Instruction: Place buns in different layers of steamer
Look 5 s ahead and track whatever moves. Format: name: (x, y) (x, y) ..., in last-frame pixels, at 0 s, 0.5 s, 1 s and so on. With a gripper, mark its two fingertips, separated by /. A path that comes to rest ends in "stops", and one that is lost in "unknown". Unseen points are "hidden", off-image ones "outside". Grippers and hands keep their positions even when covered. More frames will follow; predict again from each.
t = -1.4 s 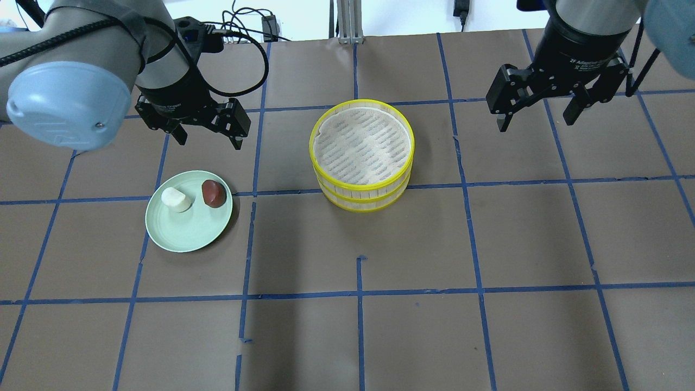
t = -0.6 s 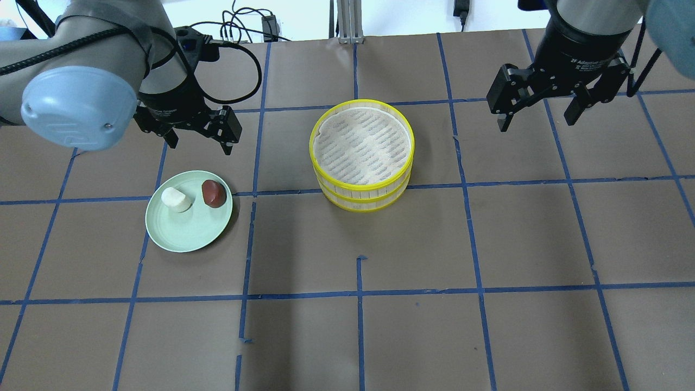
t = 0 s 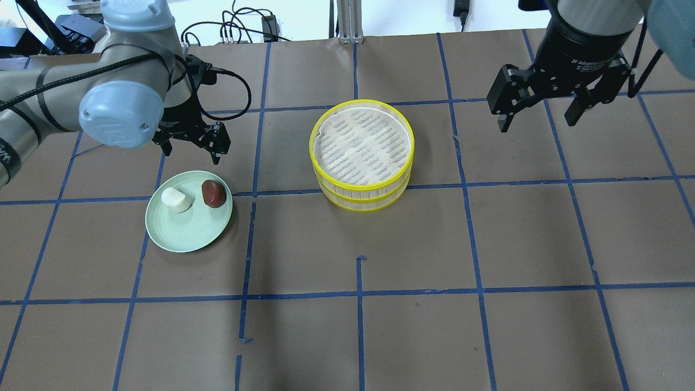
white bun: (176, 199) (176, 199) (176, 199) (176, 199) (176, 199) (172, 189) (164, 167) (156, 144) (179, 128) (199, 130) (209, 131)
yellow-rimmed steamer layer with cloth liner: (362, 149) (362, 149) (362, 149) (362, 149) (362, 149) (362, 149) (362, 149) (362, 149) (362, 149) (367, 148) (380, 142)
robot's left gripper: (172, 154)/(216, 161) (165, 165)/(204, 174) (150, 177)/(190, 187) (154, 192)/(190, 202) (157, 198)/(190, 207) (167, 198)/(178, 201) (159, 167)/(163, 168) (150, 143)/(153, 144) (176, 129)/(179, 129) (194, 130)/(197, 130) (206, 132)/(209, 132)
robot's right gripper: (504, 127)/(565, 121) (505, 128)/(567, 123) (506, 130)/(569, 124) (507, 130)/(570, 125) (505, 126)/(567, 121) (498, 114)/(558, 109) (434, 104)/(484, 103) (407, 109)/(451, 109) (401, 138)/(436, 136) (411, 143)/(421, 143) (427, 140)/(430, 139)

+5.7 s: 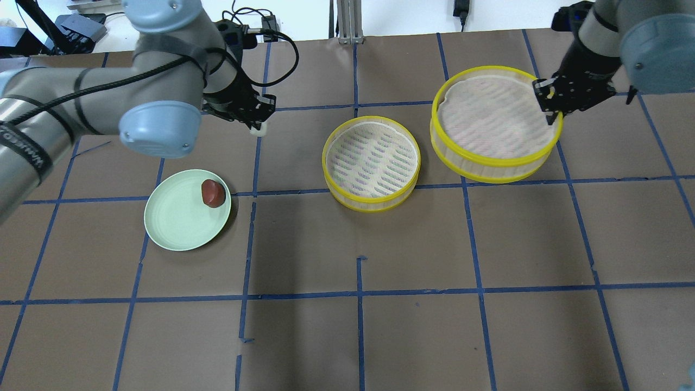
white bun: (258, 127) (317, 133) (353, 149) (370, 164) hidden hidden hidden hidden hidden hidden hidden
reddish-brown bun: (214, 193) (214, 193) (214, 193) (214, 193) (214, 193) (214, 193) (214, 193) (214, 193) (214, 193) (211, 184) (207, 175)
yellow-rimmed steamer layer with cloth liner: (496, 124) (565, 133) (573, 137) (562, 138) (500, 133) (438, 128) (392, 126) (383, 134) (374, 141) stops
robot's left gripper: (253, 125)/(256, 125) (315, 131)/(318, 131) (347, 143)/(357, 141) (332, 136)/(370, 131) (274, 118)/(314, 119) (208, 141)/(247, 145) (195, 188)/(233, 190) (189, 196)/(227, 198) (188, 194)/(225, 197) (193, 190)/(220, 192) (204, 190)/(209, 190)
robot's right gripper: (546, 120)/(550, 120) (621, 128)/(626, 128) (627, 132)/(631, 132) (625, 134)/(629, 134) (590, 128)/(594, 128) (495, 126)/(499, 126) (435, 137)/(438, 138) (427, 144)/(430, 145) (423, 149)/(427, 150) (419, 153)/(423, 154) (417, 158)/(421, 159)

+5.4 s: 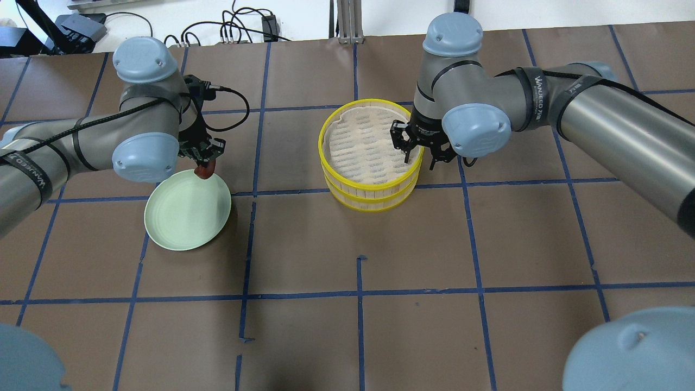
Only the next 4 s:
reddish-brown bun: (204, 167) (216, 151) (242, 140) (279, 128) (324, 122) (373, 116) (400, 140) (406, 149) (406, 149)
robot's left gripper: (203, 166)/(205, 167) (212, 140)/(215, 141) (242, 139)/(245, 139) (269, 120)/(271, 120) (327, 116)/(329, 116) (351, 119)/(375, 109) (339, 116)/(381, 104) (277, 103)/(321, 109) (163, 131)/(209, 138)
robot's right gripper: (412, 160)/(428, 164) (428, 128)/(471, 136) (480, 99)/(534, 103) (478, 112)/(538, 108) (497, 104)/(557, 97) (508, 92)/(570, 88) stops

